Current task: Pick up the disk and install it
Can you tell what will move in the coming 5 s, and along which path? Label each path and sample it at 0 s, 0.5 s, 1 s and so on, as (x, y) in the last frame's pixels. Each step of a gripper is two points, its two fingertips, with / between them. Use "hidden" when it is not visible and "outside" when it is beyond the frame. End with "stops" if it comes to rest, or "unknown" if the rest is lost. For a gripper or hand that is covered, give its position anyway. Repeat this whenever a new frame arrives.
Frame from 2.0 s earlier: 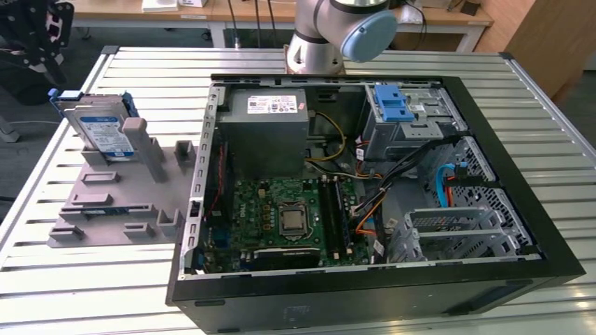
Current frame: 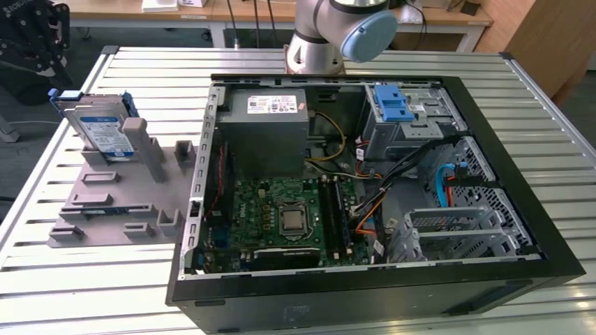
black robot gripper: (65, 89)/(59, 66) (63, 92)/(63, 68) (60, 96)/(68, 71) (57, 100)/(73, 76) (57, 104)/(76, 81) (58, 105)/(77, 84) (59, 106)/(78, 85) (60, 107)/(78, 87) (61, 108)/(79, 88) stops

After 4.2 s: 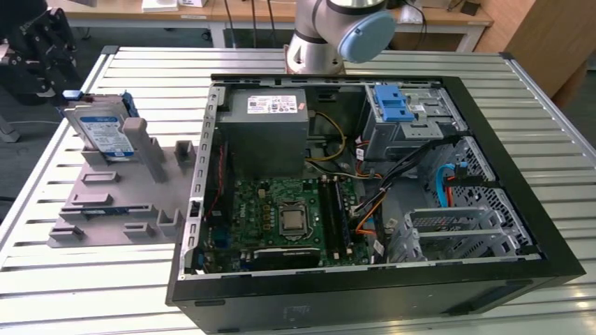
black robot gripper: (61, 109)/(79, 88) (63, 111)/(80, 90) (65, 112)/(81, 92) (67, 114)/(82, 94) (69, 116)/(83, 96) (71, 118)/(84, 98) (73, 121)/(85, 100) (75, 121)/(85, 102) (76, 121)/(83, 104) stops

